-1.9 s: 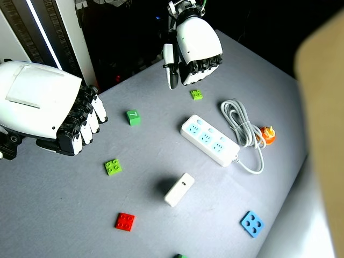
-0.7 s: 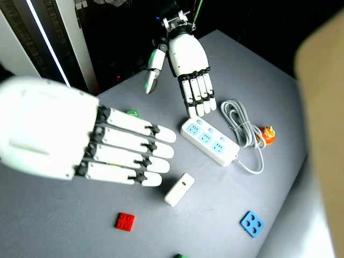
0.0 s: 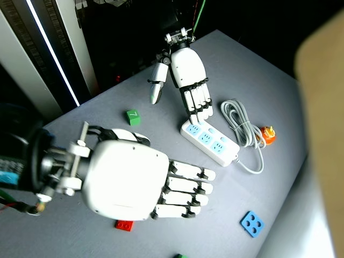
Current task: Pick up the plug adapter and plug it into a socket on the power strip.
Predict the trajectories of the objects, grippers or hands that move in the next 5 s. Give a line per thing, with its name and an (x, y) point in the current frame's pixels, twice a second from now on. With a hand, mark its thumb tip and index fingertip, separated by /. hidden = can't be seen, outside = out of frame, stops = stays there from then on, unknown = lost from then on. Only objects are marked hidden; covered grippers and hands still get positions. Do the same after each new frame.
left robot hand: (148, 144)/(215, 176) (169, 166)/(227, 196) (170, 172)/(223, 200) (170, 176)/(219, 203) (172, 178)/(218, 201) (171, 178)/(212, 200) (173, 178)/(214, 200) (172, 180)/(213, 200) stops
right robot hand: (153, 104)/(195, 124) (152, 106)/(193, 128) (151, 109)/(191, 131) stops

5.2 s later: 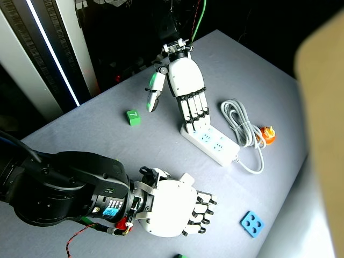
white plug adapter: (179, 190) (179, 189) (179, 189) (178, 189) (180, 188) hidden hidden (231, 149) (222, 141) (225, 142) (223, 147)
left robot hand: (172, 183)/(212, 200) (172, 183)/(203, 197) (173, 183)/(193, 194) (172, 182)/(188, 193) (173, 180)/(190, 192) (191, 166)/(210, 177) (211, 151)/(230, 160) (226, 139)/(245, 147) (218, 132)/(235, 140) (220, 133)/(238, 141) (219, 138)/(236, 146)

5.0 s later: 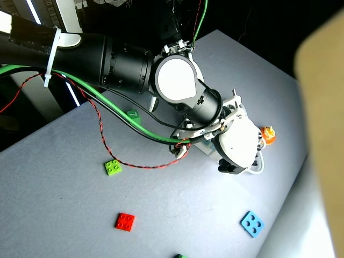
robot's right hand: (225, 151) (225, 152) (224, 150) (222, 150) (221, 149) (221, 145) (217, 147) (216, 148) (217, 149) (217, 150) (221, 147)

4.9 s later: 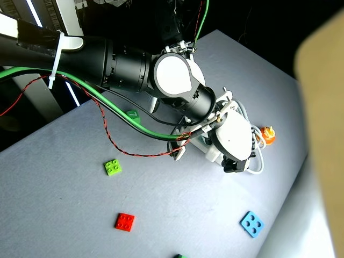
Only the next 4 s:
left robot hand: (214, 135)/(239, 145) (212, 130)/(247, 142) (208, 124)/(256, 140) (181, 117)/(237, 136) (145, 120)/(197, 140) (120, 124)/(170, 146) (107, 126)/(142, 149) (106, 113)/(115, 137) (103, 94)/(107, 121)
right robot hand: (151, 112)/(192, 134) (151, 113)/(192, 134) (153, 113)/(193, 135) (166, 101)/(205, 124) (172, 90)/(208, 107) (175, 86)/(208, 99) (179, 87)/(205, 93) (186, 91)/(204, 91) (191, 92)/(204, 91)

